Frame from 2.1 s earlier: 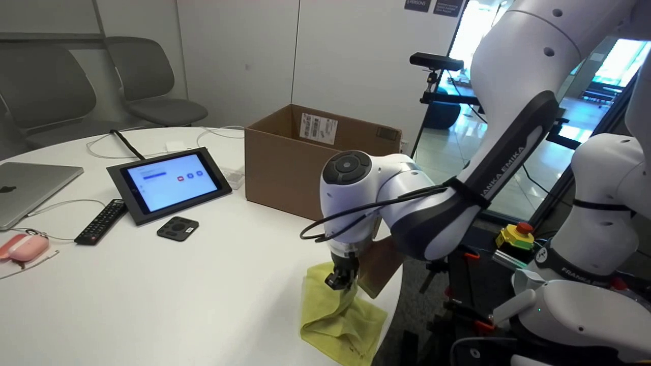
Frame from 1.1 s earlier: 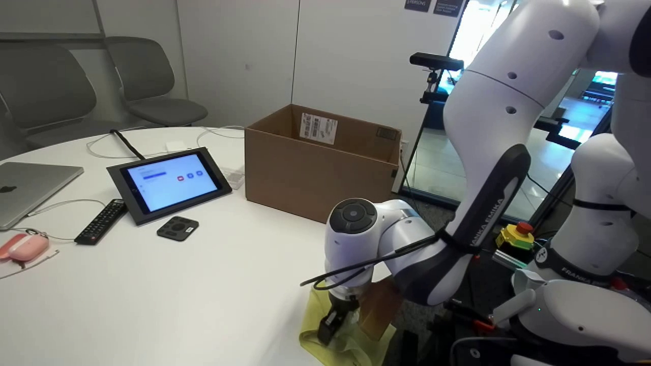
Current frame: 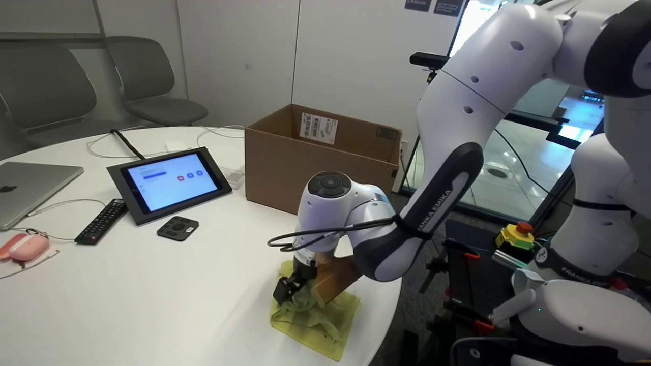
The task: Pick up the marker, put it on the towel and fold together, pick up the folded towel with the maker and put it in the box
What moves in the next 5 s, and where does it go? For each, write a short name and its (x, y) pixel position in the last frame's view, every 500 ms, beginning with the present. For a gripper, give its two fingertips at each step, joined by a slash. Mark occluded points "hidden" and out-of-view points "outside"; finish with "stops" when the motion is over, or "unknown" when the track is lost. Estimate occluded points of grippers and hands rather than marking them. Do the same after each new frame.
yellow towel: (313, 311) (311, 309) (301, 300) (300, 299) (299, 299) (299, 299) (299, 299) (299, 299) (297, 298) (295, 297) (292, 294)
gripper: (316, 282)/(289, 302) (313, 280)/(285, 300) (301, 267)/(273, 284) (316, 279)/(292, 305) (335, 287)/(326, 324) (342, 297)/(351, 335) (330, 300)/(349, 334) (325, 299)/(344, 332) (323, 304)/(331, 320) (323, 306)/(325, 311) (317, 299)/(320, 304)

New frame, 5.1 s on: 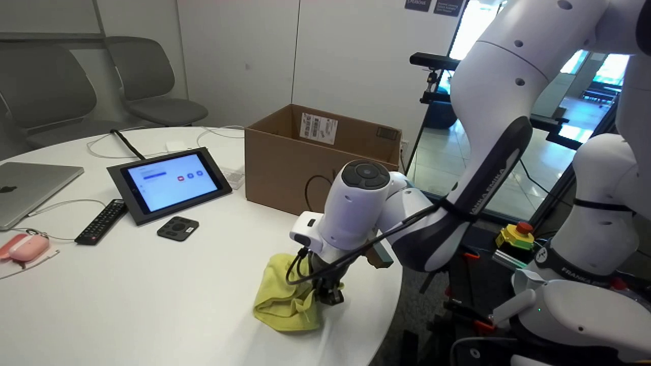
yellow towel: (291, 293) (284, 280) (273, 260) (271, 256) (270, 253) (270, 251) (270, 250) (268, 245) (264, 236) (260, 228) (272, 183)
gripper: (314, 295)/(317, 300) (298, 270)/(299, 274) (285, 250)/(285, 255) (286, 260)/(285, 264) (283, 249)/(281, 258) (282, 237)/(274, 260) (285, 233)/(277, 259) (287, 238)/(278, 262) (283, 242)/(278, 254) (275, 242)/(274, 244) (275, 193)/(273, 194)

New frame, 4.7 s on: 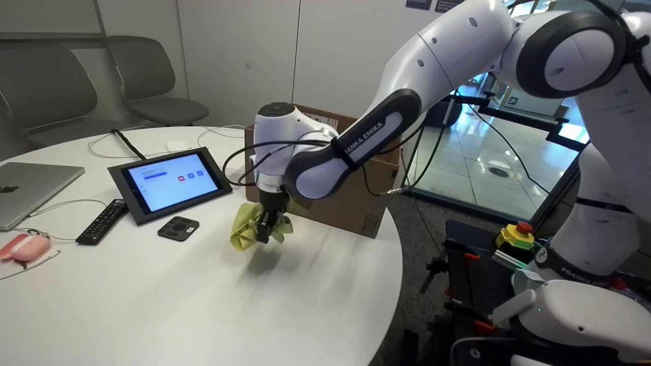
yellow towel: (258, 225) (278, 163) (300, 114) (322, 106) (329, 110) hidden hidden hidden hidden hidden hidden
gripper: (273, 232)/(272, 233) (280, 170)/(279, 171) (313, 128)/(311, 128) (332, 122)/(331, 122) (339, 123)/(337, 123) (347, 129)/(331, 126) (350, 130)/(325, 126) (348, 142)/(321, 144) (385, 135)/(362, 144) (428, 121)/(420, 133) (435, 116)/(435, 128)

